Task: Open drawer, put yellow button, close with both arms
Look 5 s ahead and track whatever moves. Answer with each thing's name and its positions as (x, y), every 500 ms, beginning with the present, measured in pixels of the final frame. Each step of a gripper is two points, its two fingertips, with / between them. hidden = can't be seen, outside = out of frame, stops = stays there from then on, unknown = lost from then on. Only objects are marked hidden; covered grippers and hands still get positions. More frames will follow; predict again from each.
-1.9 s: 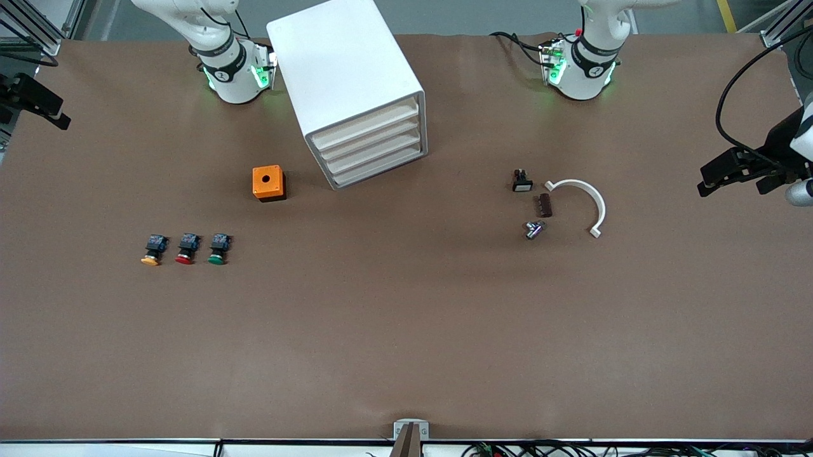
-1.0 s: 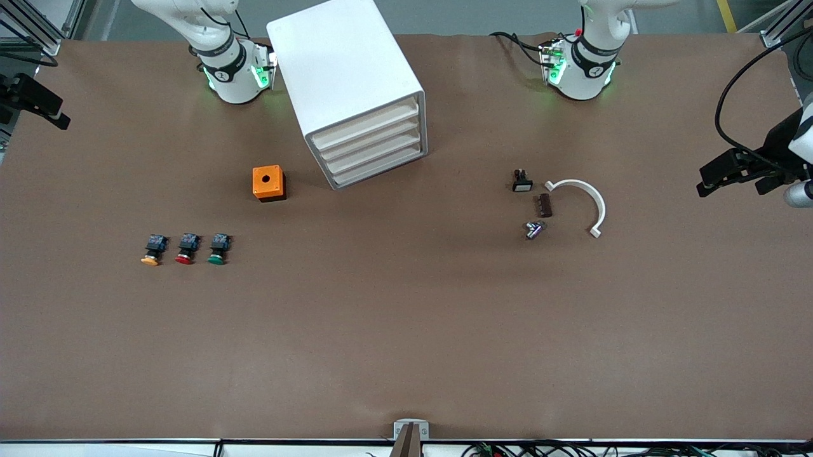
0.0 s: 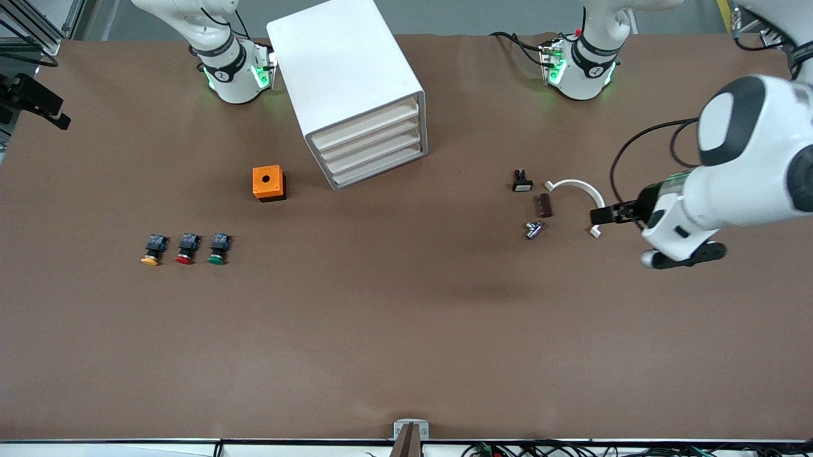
white top drawer: (348, 75) (348, 75) (348, 75) (348, 75) (348, 75) (348, 75) (348, 75) (348, 75) (348, 75) (348, 75) (357, 95)
robot's left gripper: (591, 218)/(632, 211) (515, 221)/(547, 200) (470, 224)/(490, 189) (451, 191)/(460, 156) (435, 174)/(438, 148) (410, 147)/(410, 127) (402, 133)/(401, 121) (395, 122)/(394, 110) (391, 111)/(391, 105) (392, 109)/(392, 107) (398, 118)/(398, 116)
robot's right gripper: (11, 119)/(66, 124) (11, 119)/(66, 124) (12, 119)/(66, 124) (12, 119)/(66, 124) (12, 119)/(66, 125) (14, 121)/(68, 125) (20, 128)/(73, 132) (30, 165)/(80, 170) (27, 168)/(77, 173) (27, 177)/(75, 184) (25, 192)/(74, 200)

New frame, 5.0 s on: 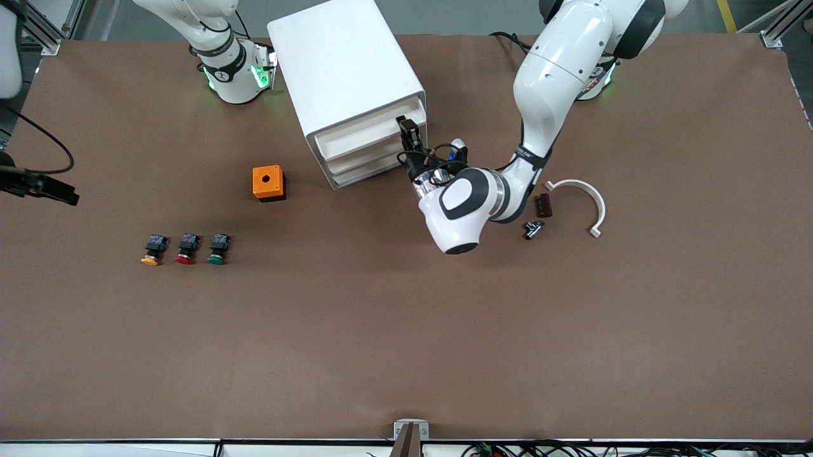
white top drawer: (357, 95) (368, 120) (375, 135) stops
yellow push button: (154, 250) (154, 250) (154, 250) (154, 250) (154, 250) (154, 250) (154, 250) (160, 229) (185, 196) (270, 150) (325, 147)
robot's left gripper: (398, 118)/(398, 116) (411, 140)/(411, 138) (422, 157)/(422, 153) (426, 162)/(426, 157) (431, 179)/(434, 157) (435, 198)/(451, 167) (443, 230)/(465, 197) (457, 261)/(482, 235) (470, 260)/(502, 238) (455, 263)/(488, 242) (450, 261)/(484, 240)
robot's right gripper: (25, 191)/(73, 199) (69, 224)/(107, 233) (110, 232)/(142, 240) (126, 237)/(156, 244) (136, 238)/(165, 245) (142, 237)/(171, 244) (153, 241)/(165, 244) (146, 223)/(159, 228) (188, 178)/(201, 187) (290, 125)/(303, 136) (340, 110)/(352, 121)

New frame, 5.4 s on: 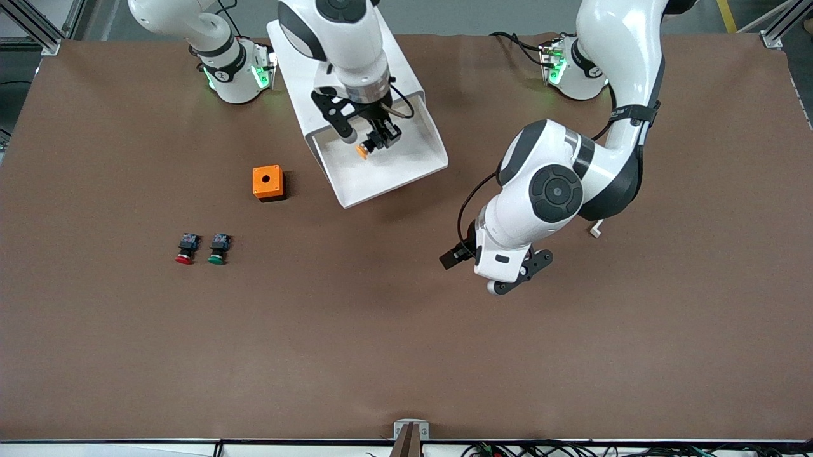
white top drawer: (377, 141) (377, 141) (377, 141) (377, 141) (377, 141) (377, 141) (377, 141) (377, 140) (371, 129) (364, 115) (357, 98)
yellow push button: (372, 143) (381, 151) (389, 159) (395, 165) (395, 165) (395, 165) (395, 165) hidden hidden hidden hidden
robot's left gripper: (449, 260)/(482, 239) (445, 257)/(478, 236) (444, 256)/(478, 236) (442, 255)/(476, 235) (423, 242)/(458, 224) (401, 224)/(437, 210) (387, 210)/(423, 199) (375, 199)/(412, 188) (366, 188)/(402, 178) (358, 175)/(393, 166) (348, 163)/(383, 153)
robot's right gripper: (379, 131)/(389, 143) (395, 145)/(404, 157) (401, 150)/(411, 163) (386, 140)/(412, 164) (279, 164)/(322, 179) (142, 194)/(189, 197) (70, 192)/(118, 193) (55, 184)/(104, 185) (46, 183)/(95, 186) (29, 184)/(80, 187) (2, 165)/(55, 170)

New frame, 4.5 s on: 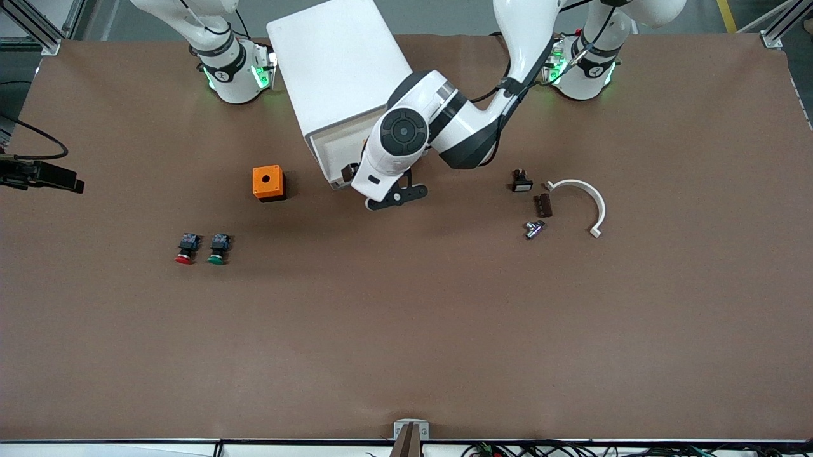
white top drawer: (365, 116) (357, 98) (353, 89) (350, 83) (349, 79) stops
robot's left gripper: (358, 175)/(394, 166) (348, 163)/(383, 153) (342, 155)/(377, 145) (337, 149)/(371, 138) (338, 148)/(372, 137) (335, 142)/(369, 132) (336, 143)/(370, 133) (343, 161)/(377, 148) (378, 198)/(411, 180) (436, 237)/(469, 215) (477, 253)/(507, 229)
robot's right gripper: (29, 184)/(80, 187) (3, 166)/(56, 171) (13, 153)/(66, 156) (34, 143)/(88, 142) (28, 146)/(82, 146) (26, 149)/(80, 149) (17, 146)/(72, 146) (9, 147)/(64, 149) (11, 145)/(66, 146) (6, 146)/(61, 148) (5, 148)/(60, 149)

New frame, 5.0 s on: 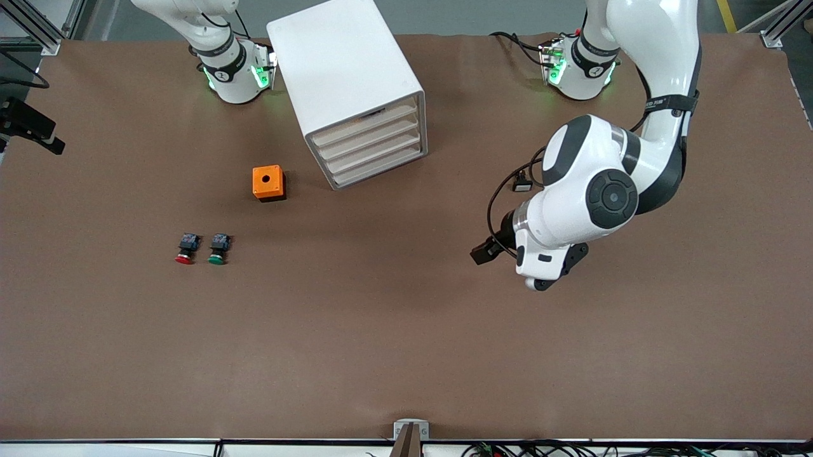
robot's left gripper: (476, 253)/(507, 228) (499, 262)/(530, 240) (551, 220)/(590, 208) (617, 170)/(660, 168) (636, 157)/(679, 157) (669, 154)/(715, 156) (696, 156)/(749, 157) (700, 162)/(755, 164) (702, 161)/(757, 163) (705, 160)/(761, 162) (708, 162)/(764, 163)

